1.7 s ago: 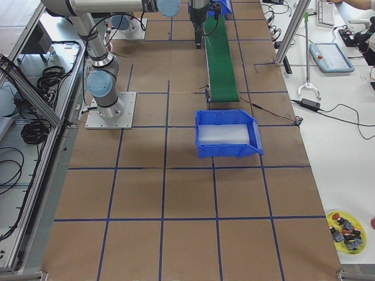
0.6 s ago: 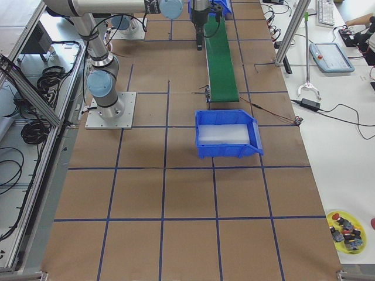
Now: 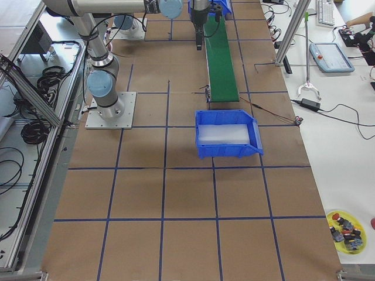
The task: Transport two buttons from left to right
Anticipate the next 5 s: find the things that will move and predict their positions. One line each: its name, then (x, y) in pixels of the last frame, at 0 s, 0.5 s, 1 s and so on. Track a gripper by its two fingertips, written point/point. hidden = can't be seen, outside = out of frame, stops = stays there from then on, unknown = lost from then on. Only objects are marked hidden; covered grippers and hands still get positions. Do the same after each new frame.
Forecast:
robot's left gripper: outside outside outside outside outside outside/(197, 3) (197, 3)/(197, 9) (197, 6)/(197, 10) (198, 5)/(198, 8) outside outside

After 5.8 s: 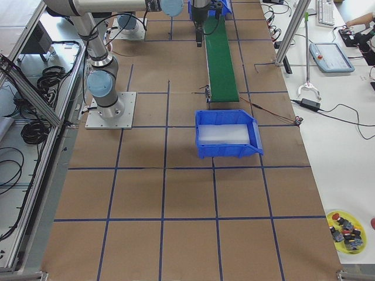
yellow-capped push button: hidden (214, 17) (214, 19) (214, 21) (215, 23) (215, 25) (215, 26) (216, 28) (216, 30) (216, 31) (216, 33)
robot's left gripper: outside (215, 11)/(215, 14) (214, 20)/(214, 23) (215, 15)/(215, 22) (215, 2)/(215, 9) outside outside outside outside outside/(212, 5) (211, 3)/(211, 9)

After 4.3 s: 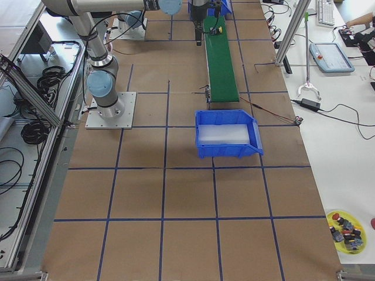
yellow-capped push button: (216, 30) (216, 32) (217, 34) (217, 36) (217, 38) (217, 39) (217, 41) (218, 43) (218, 45) (218, 47) (219, 49)
robot's left gripper: outside/(212, 1) (211, 2)/(211, 8) (211, 3)/(211, 9) (212, 5)/(212, 7) outside outside outside outside outside/(215, 2) (215, 7)/(215, 9) (215, 15)/(216, 17)

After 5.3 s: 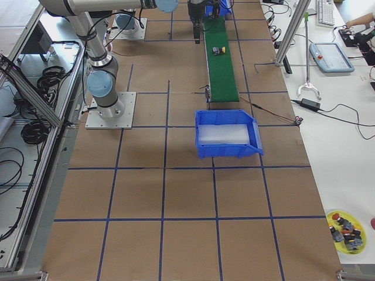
yellow-capped push button: (219, 51) (219, 53) (220, 55) (220, 58) (220, 60) (220, 62) (221, 64) (222, 67) (222, 70) (222, 72) (223, 75)
robot's left gripper: (215, 16)/(216, 18) (216, 14)/(217, 18) (217, 3)/(219, 10) outside/(213, 0) outside outside stops
robot's right gripper: (199, 32)/(198, 43) (199, 32)/(198, 43) (199, 32)/(198, 43) (199, 32)/(198, 44) (199, 32)/(198, 44) (199, 33)/(198, 45) (211, 42)/(211, 54) (223, 51)/(223, 63) (226, 55)/(226, 66) (226, 60)/(226, 71) (224, 68)/(224, 78)

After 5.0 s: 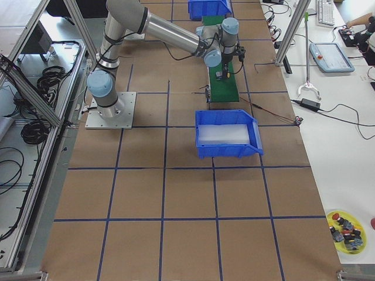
yellow-capped push button: (223, 75) (228, 75) (234, 76) (231, 92) (225, 114) (220, 129) (218, 132) (216, 135) stops
red-capped push button: hidden hidden hidden hidden hidden (218, 46) (219, 48) (219, 50) (219, 53) (220, 55) (220, 57)
robot's right gripper: (223, 69)/(224, 78) (222, 74)/(222, 79) (232, 72)/(232, 77) (239, 93)/(239, 100) (227, 115)/(228, 122) (220, 130)/(221, 137) (216, 133)/(216, 139) (216, 130)/(216, 139) (226, 121)/(226, 137) (236, 96)/(237, 113) (241, 63)/(243, 77)

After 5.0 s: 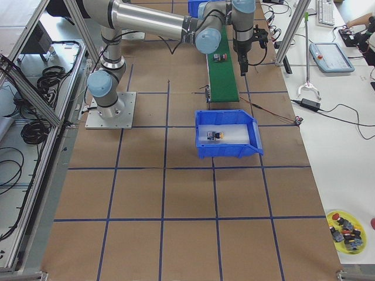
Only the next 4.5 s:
red-capped push button: (220, 57) (221, 60) (221, 62) (221, 64) (221, 66) (222, 69) (222, 71) (222, 74) (223, 76) (224, 78)
robot's right gripper: (241, 62)/(243, 75) (236, 52)/(240, 64) (234, 51)/(237, 61) (234, 52)/(236, 62) (232, 55)/(234, 66) (228, 60)/(229, 71) (226, 63)/(227, 74) (227, 64)/(227, 76) (223, 68)/(224, 80) (221, 77)/(221, 84)

